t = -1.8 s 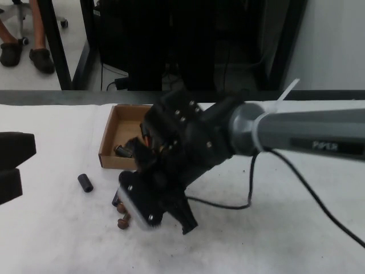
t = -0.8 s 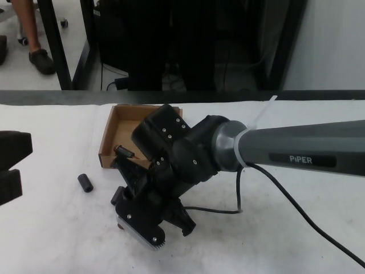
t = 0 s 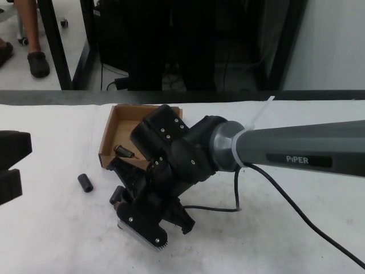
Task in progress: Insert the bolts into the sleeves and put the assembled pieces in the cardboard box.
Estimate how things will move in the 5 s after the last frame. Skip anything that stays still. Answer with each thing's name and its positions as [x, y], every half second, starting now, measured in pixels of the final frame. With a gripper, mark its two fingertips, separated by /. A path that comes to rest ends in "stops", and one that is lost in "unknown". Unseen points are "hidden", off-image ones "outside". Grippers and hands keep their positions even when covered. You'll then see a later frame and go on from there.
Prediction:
copper bolt: [129, 212] hidden hidden hidden [145, 146] [199, 154] [233, 175] [243, 169] [249, 160] [251, 157] [254, 156]
left gripper: [31, 144]/[29, 140] [31, 144]/[29, 140] [31, 144]/[29, 140] [36, 145]/[34, 141] [35, 167]/[33, 149] [41, 193]/[36, 159] [56, 185]/[63, 164] [57, 188]/[82, 170] [70, 191]/[94, 174] [74, 192]/[97, 175] [72, 191]/[94, 175]
right gripper: [123, 204]/[141, 217] [123, 206]/[139, 216] [127, 209]/[133, 214] [125, 188]/[129, 193] [138, 142]/[136, 149] [192, 147]/[184, 153] [226, 168]/[218, 175] [236, 161]/[228, 168] [243, 153]/[235, 161] [246, 151]/[238, 158] [249, 149]/[241, 157]

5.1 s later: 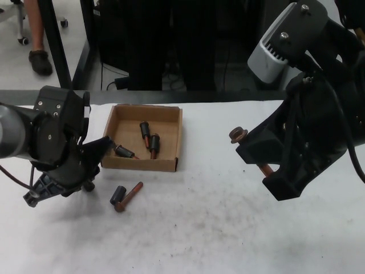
copper bolt: [254, 156] [256, 157] [259, 160] [244, 144] [186, 115] [138, 88] [134, 76] [132, 75] [128, 80] [127, 87] [126, 88]
black sleeve: [86, 183] [86, 183] hidden hidden hidden [125, 136] [126, 123] [126, 116] [125, 110] [124, 107] [124, 104]
left gripper: [71, 191]/[94, 175] [79, 192]/[96, 180] [86, 187]/[96, 181] [85, 168]/[94, 164] [111, 157]/[112, 151] [132, 144]/[127, 138] [133, 132]/[129, 126] [134, 124]/[129, 118] [133, 118]/[128, 112] [132, 115]/[127, 109] [132, 111]/[128, 105]
right gripper: [249, 149]/[241, 156] [250, 150]/[242, 158] [254, 153]/[245, 160] [240, 136]/[232, 144] [183, 103]/[176, 108] [137, 72]/[130, 76] [134, 59]/[127, 64] [132, 57]/[125, 62] [128, 62]/[121, 67] [127, 71]/[120, 76] [128, 70]/[114, 75]

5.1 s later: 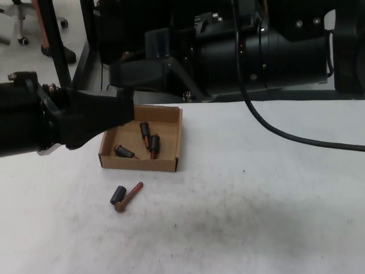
copper bolt: [125, 87] [117, 104] [131, 108] [145, 112] [125, 122] [135, 135] [139, 141] stops
black sleeve: [124, 103] [119, 91] [133, 98] [147, 105] [126, 115] [134, 130] [137, 136] stops
left gripper: [132, 110]/[128, 104] [127, 100]/[123, 94] [140, 104]/[136, 98] [152, 108]/[150, 102] [131, 119]/[132, 111] [134, 120]/[137, 107] [129, 134]/[136, 108] [115, 99]/[123, 73] [56, 131]/[55, 119] outside outside
right gripper: [128, 69]/[112, 75] [132, 111]/[118, 120] [214, 108]/[205, 114] [297, 104]/[291, 108] [304, 106]/[299, 111] [308, 105]/[303, 110] [309, 105]/[305, 109] [309, 105]/[305, 109] [299, 111]/[291, 119] [227, 114]/[220, 134] [154, 160]/[159, 180]

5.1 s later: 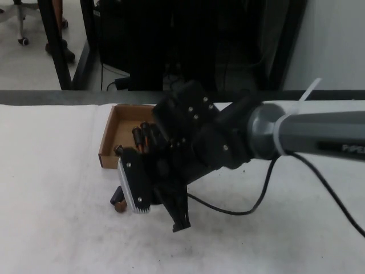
right gripper: [140, 171]/[148, 191] [132, 177]/[143, 195] [126, 184]/[138, 202] [124, 188]/[137, 205] [124, 189]/[136, 205] [121, 188]/[133, 203] [122, 189]/[136, 203] [122, 190]/[137, 203] [122, 190]/[136, 203] [124, 193]/[133, 200] [128, 194]/[133, 201]

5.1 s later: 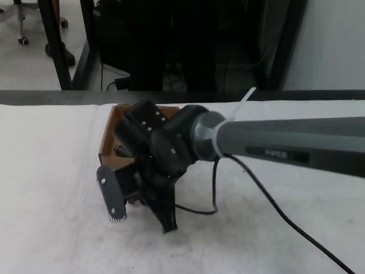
copper bolt: [131, 197] [151, 160] [205, 146] [243, 139] [257, 175] [260, 186] [260, 186] [260, 186] [252, 178] [231, 153] [183, 87]
black sleeve: hidden [116, 193] [116, 193] [116, 193] [116, 193] [116, 193] hidden hidden hidden [152, 161] [156, 144]
left gripper: outside outside [25, 194]/[25, 158] [94, 197]/[85, 171] [110, 194]/[96, 174] [120, 197]/[106, 180] [125, 205]/[111, 188] [121, 203]/[112, 191] [139, 186]/[131, 176] [155, 171]/[148, 162] [161, 156]/[154, 148]
right gripper: [129, 194]/[133, 201] [148, 157]/[147, 167] [201, 142]/[198, 153] [240, 135]/[236, 146] [255, 172]/[250, 182] [258, 183]/[254, 194] [258, 183]/[254, 194] [258, 183]/[254, 194] [251, 175]/[245, 184] [231, 149]/[224, 157] [182, 81]/[175, 86]

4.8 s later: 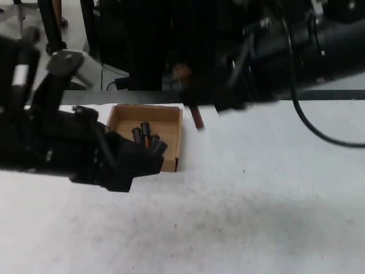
copper bolt: [190, 97] [173, 71] [157, 52] [153, 53] [158, 50] [158, 49] [155, 51] [156, 58] [159, 65] [149, 80] [140, 76]
black sleeve: [156, 153] [156, 130] [156, 111] [154, 105] [152, 101] [151, 98] [151, 94] [152, 92] [153, 90] [148, 79] [141, 65]
left gripper: [160, 164]/[153, 156] [162, 143]/[156, 136] [164, 125]/[157, 118] [163, 118]/[156, 111] [161, 114]/[155, 107] [160, 111]/[153, 104] [160, 108]/[153, 101] [161, 106]/[155, 99] [164, 105]/[157, 98] [161, 92]/[153, 86] [153, 79]/[146, 72]
right gripper: [189, 92]/[181, 97] [173, 65]/[165, 70] [157, 45]/[150, 49] [153, 45]/[145, 50] [158, 42]/[150, 46] [158, 41]/[151, 45] [156, 42]/[149, 47] [158, 49]/[151, 53] [162, 56]/[153, 61] [166, 59]/[156, 65] [185, 57]/[174, 63]

